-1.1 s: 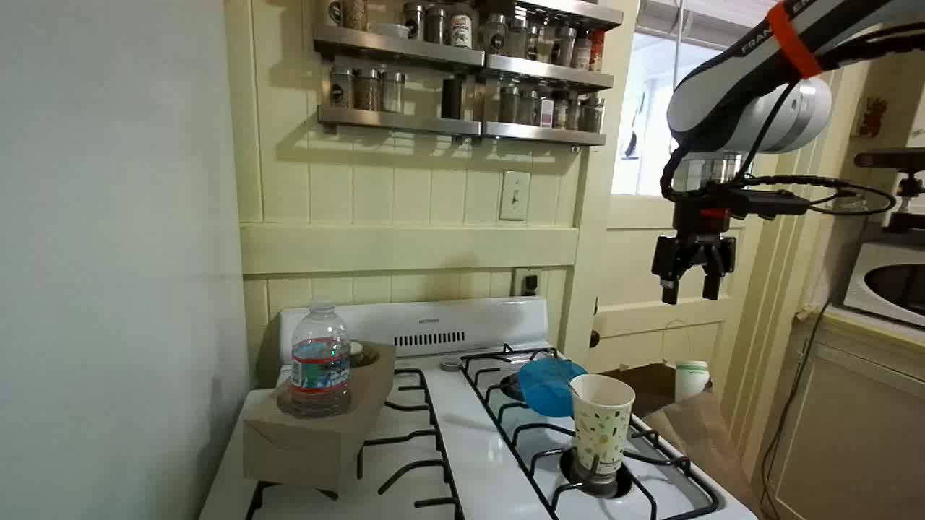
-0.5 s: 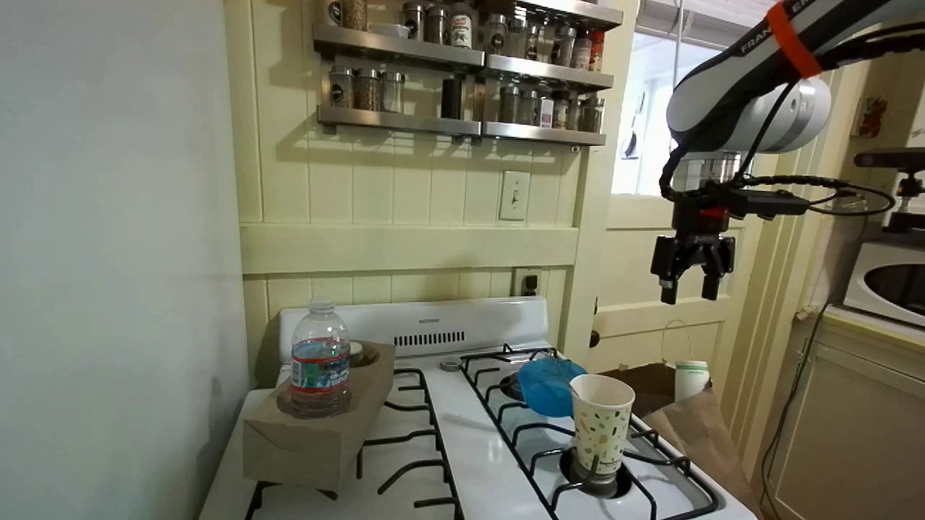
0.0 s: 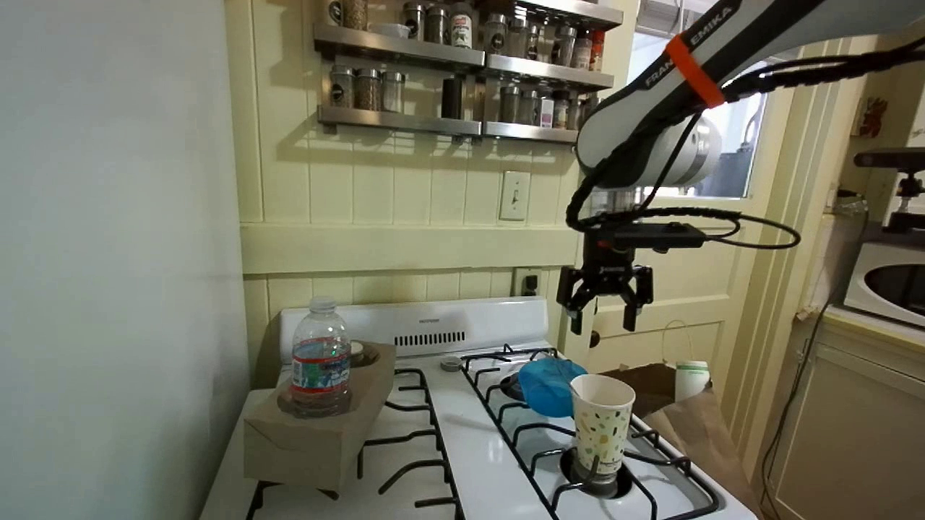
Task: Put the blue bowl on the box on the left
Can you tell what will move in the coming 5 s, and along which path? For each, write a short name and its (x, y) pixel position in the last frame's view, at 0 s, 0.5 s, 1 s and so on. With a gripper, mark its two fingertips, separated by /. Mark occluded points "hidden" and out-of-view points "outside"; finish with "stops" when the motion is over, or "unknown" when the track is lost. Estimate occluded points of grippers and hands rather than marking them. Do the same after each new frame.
blue bowl: (552, 387) (552, 387) (552, 387) (550, 380) (535, 323) (469, 244) (431, 248) (379, 284) (357, 305) (352, 314) (347, 324)
gripper: (627, 330)/(578, 334) (623, 364)/(572, 368) (598, 378)/(557, 383) (588, 385)/(574, 386) (571, 343)/(569, 343) (503, 248)/(501, 248) (455, 259)/(453, 259) (414, 292)/(412, 292) (387, 321)/(384, 321) (367, 324)/(364, 324) (385, 335)/(383, 334)

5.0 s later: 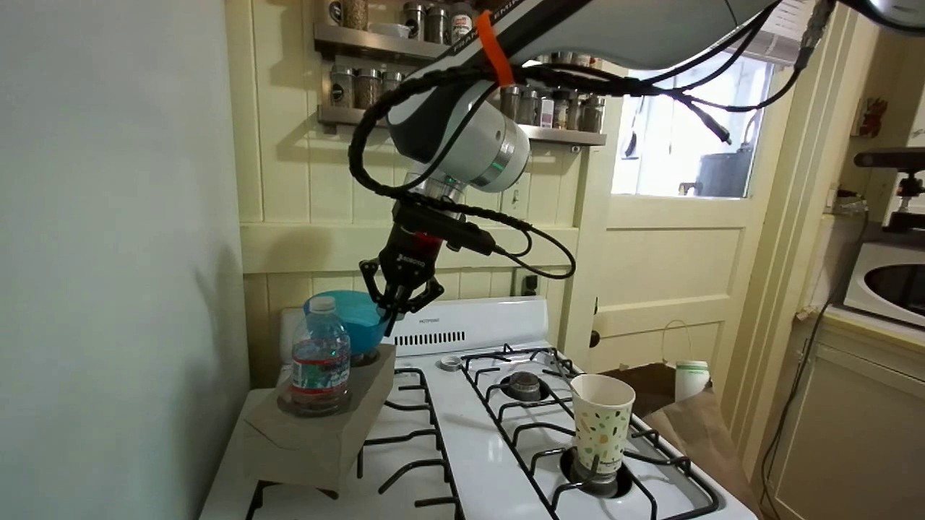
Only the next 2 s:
gripper: (385, 335)/(383, 334) (386, 339)/(383, 339) (386, 343)/(383, 342) (399, 347)/(366, 341) (422, 302)/(365, 290)

